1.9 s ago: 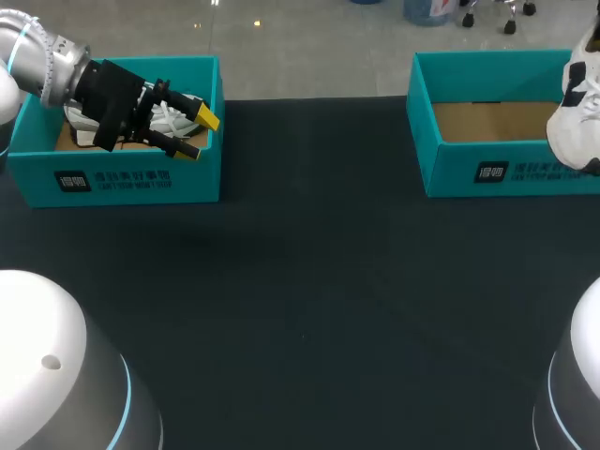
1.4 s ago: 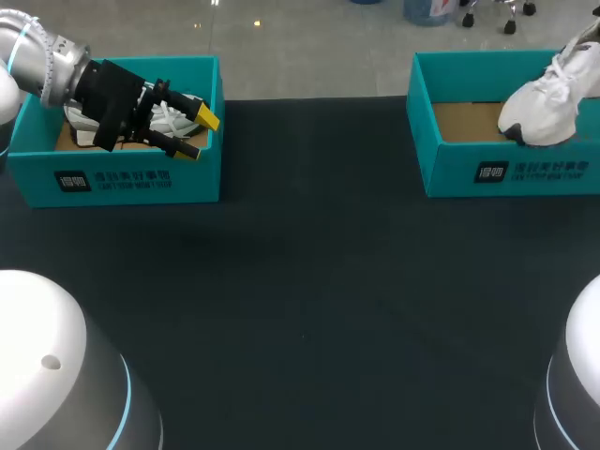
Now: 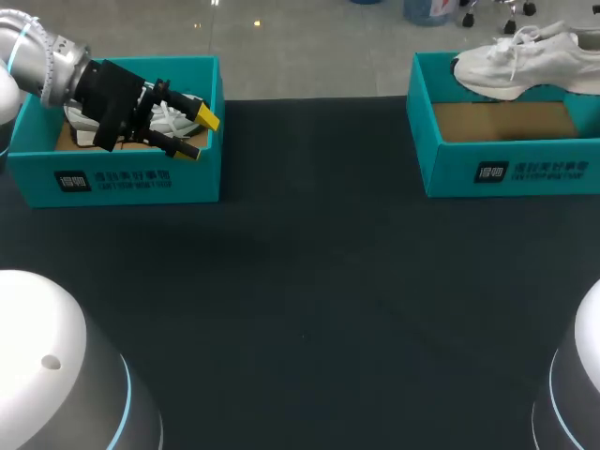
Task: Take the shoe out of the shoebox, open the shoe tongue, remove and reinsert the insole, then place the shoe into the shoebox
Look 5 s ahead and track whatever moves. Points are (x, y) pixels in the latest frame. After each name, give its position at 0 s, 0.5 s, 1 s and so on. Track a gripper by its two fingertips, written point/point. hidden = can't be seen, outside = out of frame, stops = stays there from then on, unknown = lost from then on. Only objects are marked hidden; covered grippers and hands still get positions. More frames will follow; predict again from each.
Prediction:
white sneaker with black logo: (533, 63) (530, 91) (526, 118) (525, 134) (526, 143) stops
left gripper: (198, 157)/(217, 127) (198, 157)/(217, 127) (198, 157)/(217, 127) (198, 157)/(217, 127) (198, 157)/(217, 127) (198, 157)/(217, 127) (198, 157)/(217, 127) (189, 153)/(211, 123) (175, 144)/(200, 118) (115, 127)/(155, 106) (67, 122)/(119, 118)
right gripper: outside outside (585, 129)/(598, 130) (582, 133)/(598, 134) (577, 139)/(598, 140) (567, 127)/(598, 129) (561, 105)/(598, 107) (560, 95)/(598, 98) stops

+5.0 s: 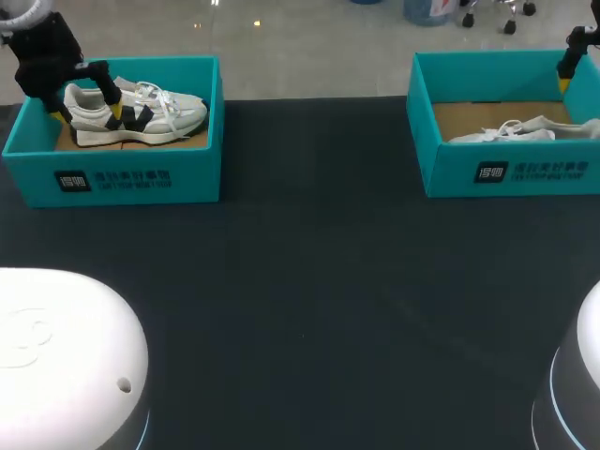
left gripper: (67, 122)/(119, 118) (68, 123)/(122, 122) (46, 119)/(100, 118) (23, 111)/(77, 111) (22, 99)/(75, 98) (27, 96)/(78, 95) (35, 95)/(82, 95) (37, 92)/(83, 94) (47, 94)/(77, 96) (48, 98)/(77, 99) (53, 105)/(80, 105)

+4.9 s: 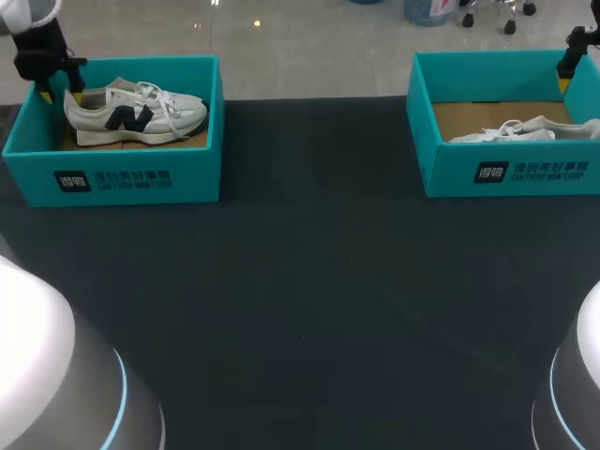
white sneaker with black logo: (134, 114) (134, 114) (133, 113) (129, 104) (121, 80) (112, 52) (101, 22) (100, 23) (100, 24) (104, 22) (122, 34)
left gripper: (52, 102)/(79, 103) (57, 114)/(83, 112) (63, 120)/(79, 117) (60, 113)/(72, 109) (49, 88)/(61, 84) (37, 56)/(49, 53) (22, 33)/(36, 27) (22, 34)/(35, 28) (22, 34)/(35, 28) (25, 32)/(38, 27) (38, 40)/(51, 35)

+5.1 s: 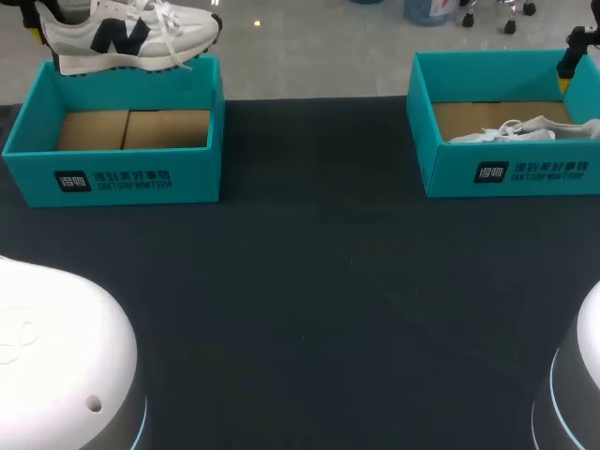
white sneaker with black logo: (127, 37) (139, 53) (138, 55) (143, 58) (170, 71) (202, 94) (242, 116) (278, 140) (286, 146) (305, 168) (312, 197)
left gripper: (41, 42)/(54, 37) (50, 60)/(63, 55) (49, 63)/(62, 58) (53, 67)/(66, 62) (76, 82)/(89, 77) (104, 105)/(118, 100) (143, 127)/(158, 121) (177, 150)/(194, 144) (184, 155)/(201, 149) (200, 177)/(217, 171) (209, 207)/(226, 200)

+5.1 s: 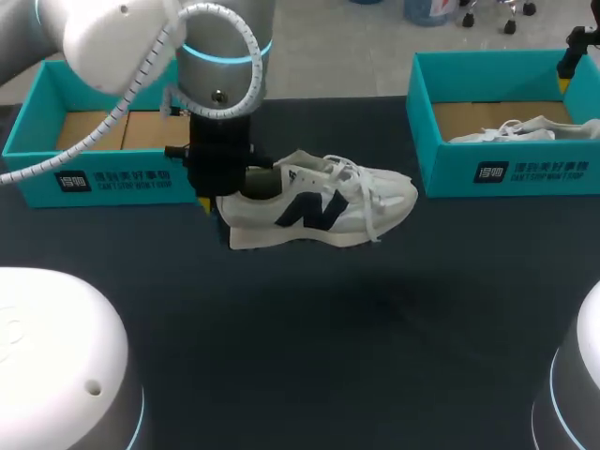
white sneaker with black logo: (313, 202) (315, 248) (314, 274) (314, 280) stops
left gripper: (210, 213)/(228, 206) (219, 256)/(236, 250) (223, 282)/(240, 276) (223, 285)/(262, 280) (212, 281)/(259, 266) (198, 275)/(250, 249) (195, 274)/(242, 237) (197, 272)/(230, 225) (194, 269)/(211, 218) (194, 280)/(203, 228) (189, 294)/(197, 244)

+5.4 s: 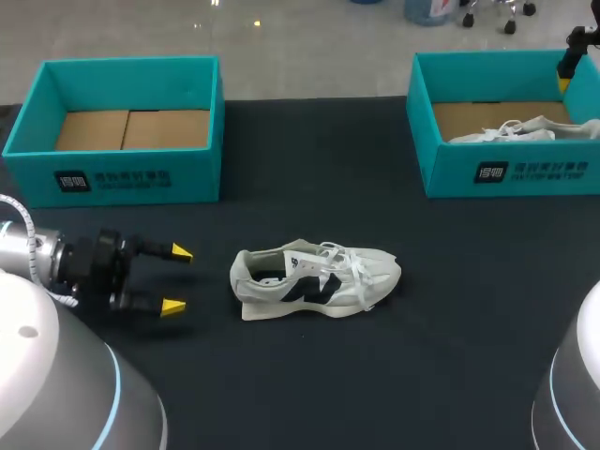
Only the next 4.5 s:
left gripper: (186, 305)/(192, 257) (186, 303)/(191, 255) (200, 295)/(203, 248) (221, 289)/(220, 245) (235, 296)/(231, 253) (245, 301)/(238, 259) (257, 301)/(245, 258) (263, 299)/(252, 256) stops

